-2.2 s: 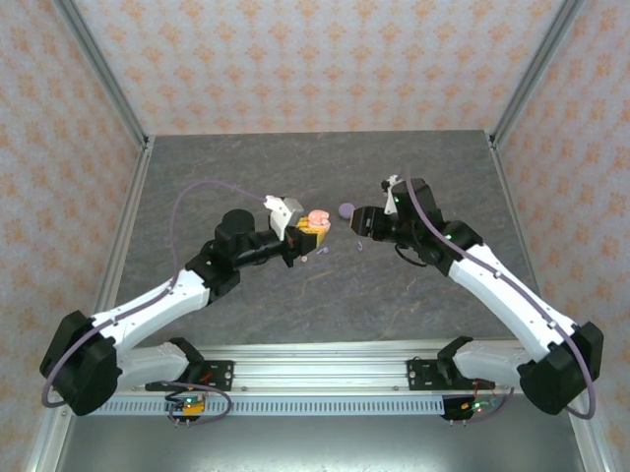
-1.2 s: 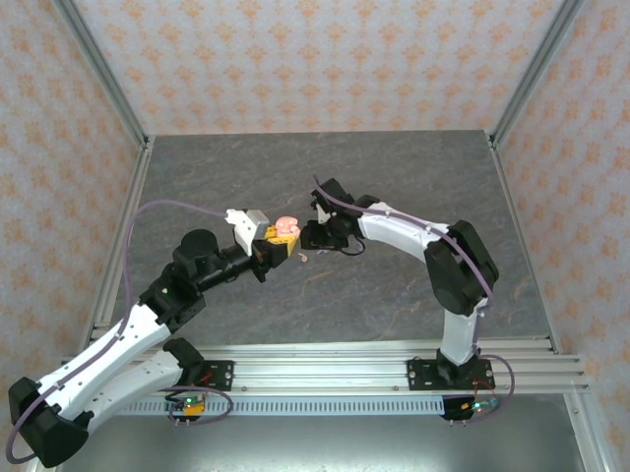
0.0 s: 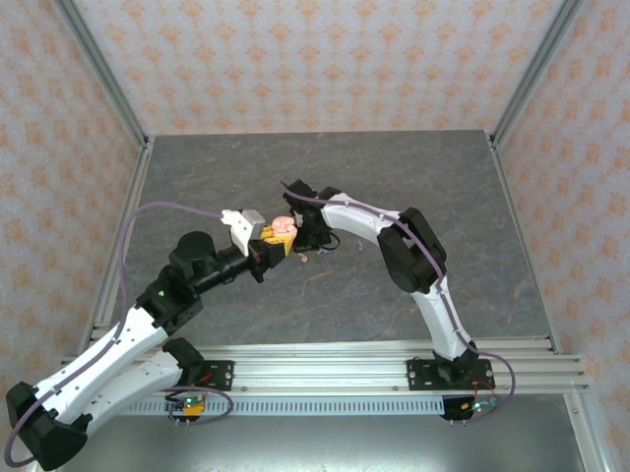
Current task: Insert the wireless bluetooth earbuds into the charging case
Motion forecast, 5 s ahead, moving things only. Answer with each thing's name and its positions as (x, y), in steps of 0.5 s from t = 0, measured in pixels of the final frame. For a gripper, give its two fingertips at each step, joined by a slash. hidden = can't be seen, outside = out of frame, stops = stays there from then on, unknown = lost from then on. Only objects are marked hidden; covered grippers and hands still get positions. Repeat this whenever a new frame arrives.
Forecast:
robot's right gripper: (300, 251)/(303, 250) (298, 257)/(300, 256) (299, 251)/(303, 250) (312, 267)/(314, 267) (309, 262)/(310, 262) (304, 251)/(305, 251) (299, 252)/(308, 251) stops

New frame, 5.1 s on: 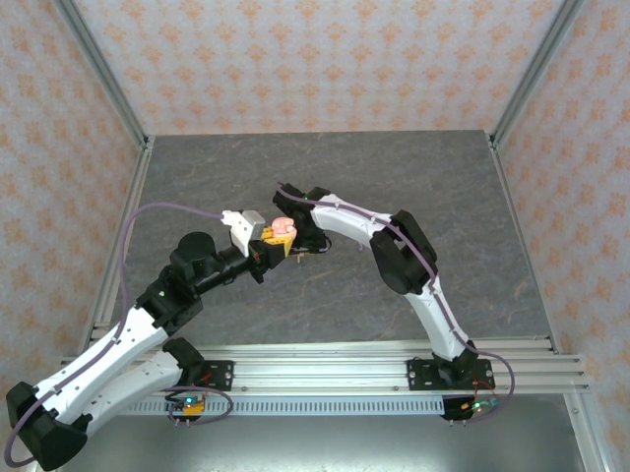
pink charging case: (283, 227) (283, 228) (284, 228) (295, 228) (308, 228) (320, 227) (329, 226) (336, 225) stops
pink earbud: (299, 258) (300, 258) (317, 240) hidden hidden hidden hidden hidden hidden hidden hidden
robot's left gripper: (285, 234)/(290, 238) (284, 234)/(289, 238) (285, 234)/(290, 238) (296, 236)/(301, 239) (312, 229)/(316, 232) (321, 232)/(325, 235) (332, 232)/(335, 235) (337, 231)/(340, 234) (340, 225)/(343, 229) stops
robot's right gripper: (297, 254)/(306, 253) (299, 253)/(306, 253) (316, 237)/(321, 239) (341, 227)/(346, 229) (352, 214)/(357, 216) (354, 206)/(359, 208) (340, 206)/(345, 207) stops

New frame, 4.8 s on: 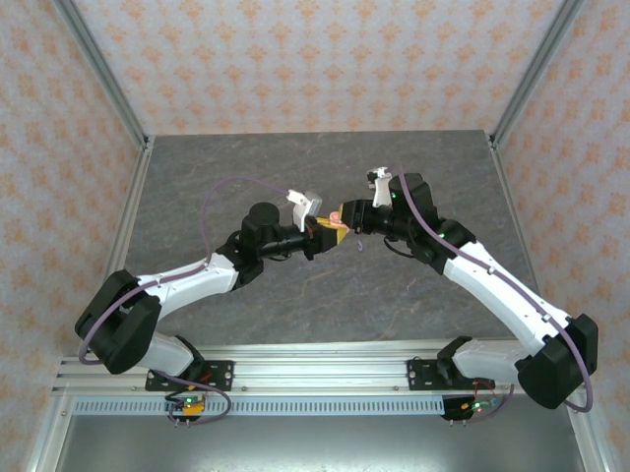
pink charging case: (339, 221) (339, 221) (339, 221) (339, 221) (339, 221) (338, 218) (338, 219) (340, 224) (341, 230) (348, 236) (346, 238)
pink earbud: hidden hidden hidden hidden hidden (341, 218) (341, 219) (343, 224) (345, 231) (351, 238) (350, 240)
robot's left gripper: (341, 227)/(344, 230) (342, 227)/(345, 230) (342, 227)/(345, 230) (342, 227)/(345, 230) (342, 226)/(346, 230) (340, 224)/(343, 228) (339, 225)/(343, 230) (342, 230)/(345, 235) (341, 235)/(344, 240) (346, 241)/(349, 247) (345, 242)/(348, 248)

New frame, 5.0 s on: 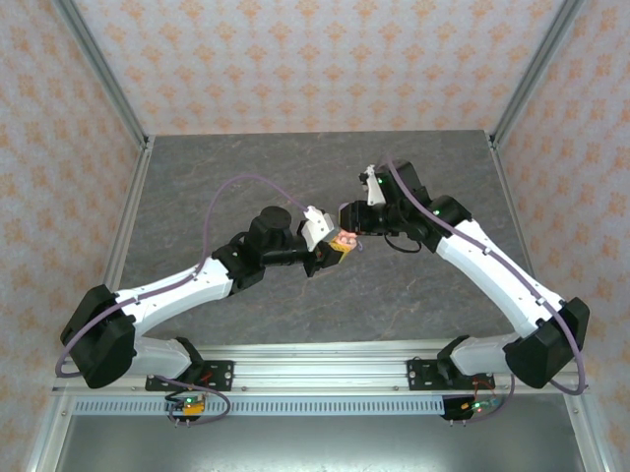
pink charging case: (346, 238) (345, 236) (343, 234) (337, 224) (319, 198) (319, 189) hidden hidden hidden hidden hidden
robot's left gripper: (345, 242)/(348, 248) (345, 242)/(348, 248) (342, 238)/(346, 243) (337, 230)/(341, 235) (316, 202)/(321, 203) (317, 195)/(322, 195) (320, 198)/(325, 197) (319, 195)/(324, 194) (311, 195)/(327, 193) (281, 199)/(301, 199) (257, 227)/(281, 228)
robot's right gripper: (342, 220)/(350, 220) (339, 223)/(348, 223) (340, 222)/(348, 222) (348, 219)/(360, 219) (386, 221)/(399, 225) (389, 242)/(402, 246) (387, 245)/(400, 249) (387, 245)/(400, 249) (387, 245)/(400, 250) (384, 248)/(402, 252) (362, 228)/(383, 229)

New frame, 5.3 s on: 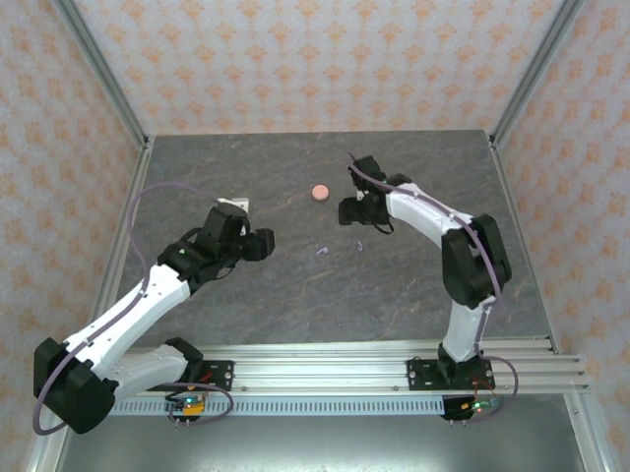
purple charging case: hidden (346, 210) (346, 210) (342, 220) (338, 229) stops
robot's left gripper: (245, 237)/(268, 237) (242, 241)/(266, 241) (244, 242)/(268, 242) (244, 242)/(268, 242) (244, 243)/(268, 243) (246, 244)/(269, 244) (269, 245)/(291, 243) (297, 231)/(315, 227) (310, 233)/(323, 229) (317, 234)/(328, 229) (324, 232)/(335, 228)
robot's right gripper: (347, 218)/(371, 218) (334, 209)/(358, 207) (335, 212)/(356, 210) (337, 213)/(354, 211) (331, 231)/(345, 224) (325, 238)/(343, 229) (343, 218)/(364, 219) (343, 221)/(359, 227) (345, 227)/(354, 231) (343, 229)/(349, 232) (343, 229)/(349, 232)

